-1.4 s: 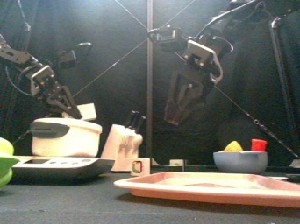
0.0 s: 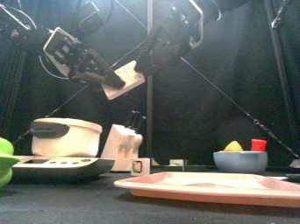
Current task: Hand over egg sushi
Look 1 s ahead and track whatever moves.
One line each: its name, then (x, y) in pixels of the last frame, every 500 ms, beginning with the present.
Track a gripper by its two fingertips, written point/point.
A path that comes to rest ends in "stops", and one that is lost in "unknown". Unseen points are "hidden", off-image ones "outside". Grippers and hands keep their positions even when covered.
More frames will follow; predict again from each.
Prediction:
egg sushi: (123, 80) (127, 67) (128, 72)
left gripper: (123, 86)/(115, 89) (129, 72)/(121, 76) (134, 76)/(126, 80)
right gripper: (137, 70)/(146, 76) (138, 80)/(145, 83) (138, 79)/(144, 83)

